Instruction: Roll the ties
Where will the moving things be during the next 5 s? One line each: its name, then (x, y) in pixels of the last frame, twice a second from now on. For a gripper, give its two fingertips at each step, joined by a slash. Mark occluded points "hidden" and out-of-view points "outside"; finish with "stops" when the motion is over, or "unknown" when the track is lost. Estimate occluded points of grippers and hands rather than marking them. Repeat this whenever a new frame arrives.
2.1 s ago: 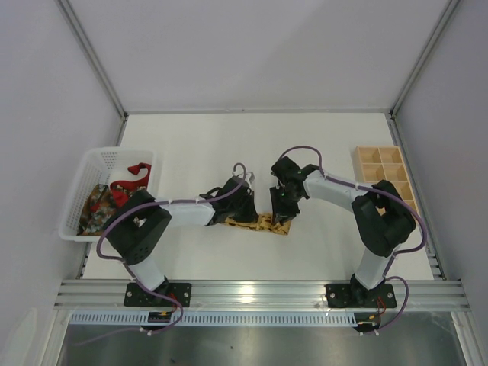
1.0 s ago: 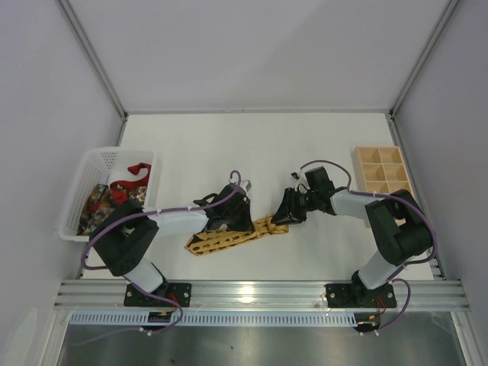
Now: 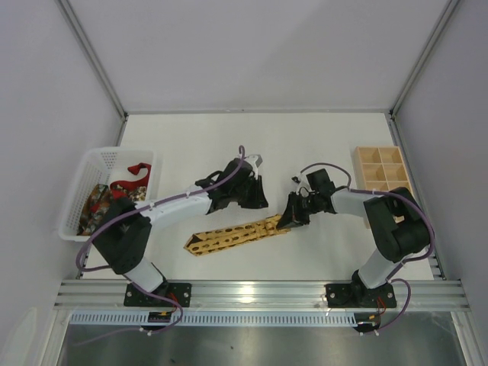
robot's left gripper: (265, 204)/(267, 205) (282, 199)/(283, 199) (279, 198)/(280, 198) (272, 203)/(274, 203) (275, 209)/(275, 209) (261, 196)/(264, 196) (272, 208)/(272, 208) (274, 214)/(274, 214) (273, 209)/(276, 209) (271, 220)/(272, 221) (266, 220)/(267, 220)
robot's right gripper: (277, 227)/(277, 227) (281, 217)/(282, 218) (289, 226)/(289, 226) (287, 237)/(287, 237) (277, 224)/(277, 224) (299, 223)/(299, 223) (284, 204)/(297, 207) (279, 208)/(289, 211) (280, 209)/(289, 213) (279, 209)/(288, 214) (274, 211)/(282, 215)

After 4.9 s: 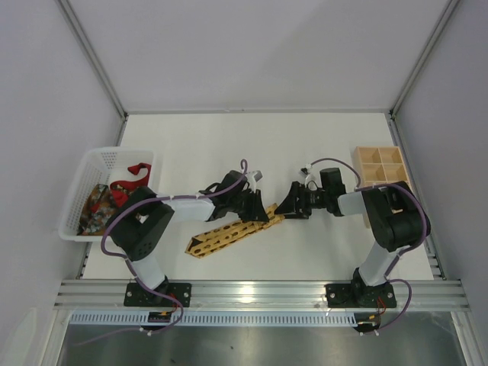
yellow patterned tie: (236, 231) (235, 231) (237, 230) (252, 236) (254, 242) (250, 248) (247, 253) (241, 256) stops
robot's left gripper: (267, 219)/(268, 220) (265, 220)/(266, 220) (256, 208)/(259, 208) (256, 218)/(257, 218) (260, 217)/(263, 218) (255, 218)/(255, 218) (246, 221)/(246, 221) (240, 223)/(240, 223) (237, 221)/(237, 221) (247, 230)/(247, 230) (262, 240)/(262, 240)
robot's right gripper: (275, 212)/(283, 216) (267, 211)/(273, 213) (271, 213)/(274, 214) (284, 214)/(289, 214) (286, 222)/(291, 220) (280, 226)/(287, 223) (272, 232)/(283, 228) (261, 239)/(275, 233) (248, 252)/(262, 245) (256, 231)/(274, 227) (270, 235)/(283, 235)

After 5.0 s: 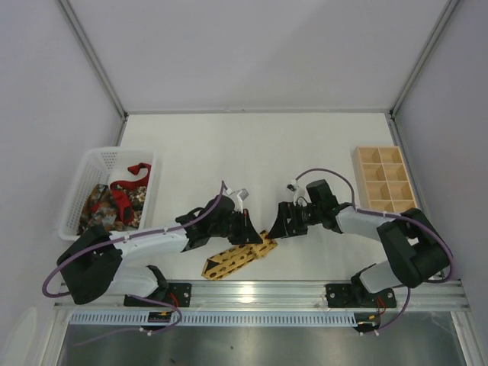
yellow patterned tie: (239, 256) (238, 256) (238, 252) (241, 247) (249, 242) (252, 241) (247, 243) (251, 244) (251, 247) stops
robot's left gripper: (262, 241)/(262, 241) (253, 245)/(253, 245) (250, 245)/(250, 245) (241, 236)/(242, 235) (240, 231)/(240, 231) (239, 235)/(239, 235) (233, 230)/(234, 230) (245, 233)/(245, 233) (246, 234)/(246, 234) (242, 235)/(242, 235) (236, 229)/(236, 229)
robot's right gripper: (268, 236)/(280, 235) (259, 242)/(268, 239) (254, 245)/(261, 243) (265, 235)/(268, 234) (271, 236)/(275, 235) (274, 232)/(278, 231) (268, 232)/(272, 231) (276, 232)/(280, 230) (268, 236)/(276, 232) (248, 247)/(262, 239) (250, 242)/(264, 236)

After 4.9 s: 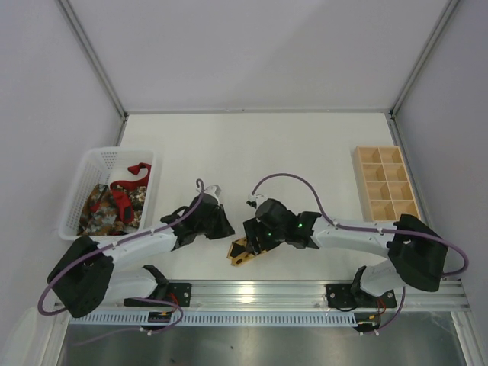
yellow patterned tie: (249, 249) (251, 246) (251, 247) (250, 248) (248, 249) (246, 252) (277, 219) (333, 166) (351, 157) (361, 162) (370, 167)
robot's left gripper: (232, 232)/(233, 231) (250, 231)/(251, 231) (259, 238)/(259, 238) (251, 246)/(252, 245) (247, 248)/(247, 248) (245, 250)/(245, 250) (244, 234)/(249, 234) (251, 235)/(255, 235) (253, 238)/(256, 239) (254, 242)/(257, 243) (253, 242)/(257, 243)
robot's right gripper: (247, 249)/(261, 242) (270, 223)/(287, 221) (263, 236)/(276, 235) (258, 240)/(268, 239) (248, 246)/(257, 243) (247, 246)/(249, 246) (269, 216)/(273, 216) (345, 153)/(350, 156) (356, 155)/(360, 157) (369, 163)/(374, 165) (376, 166)/(381, 167)

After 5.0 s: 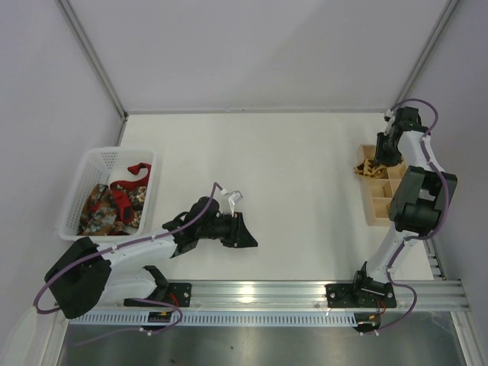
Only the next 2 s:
yellow patterned tie: (371, 168) (378, 165) (384, 163) stops
robot's right gripper: (376, 166)/(382, 167) (381, 162)/(386, 162) (382, 166)/(388, 166) (376, 164)/(391, 167) (375, 164)/(393, 167)

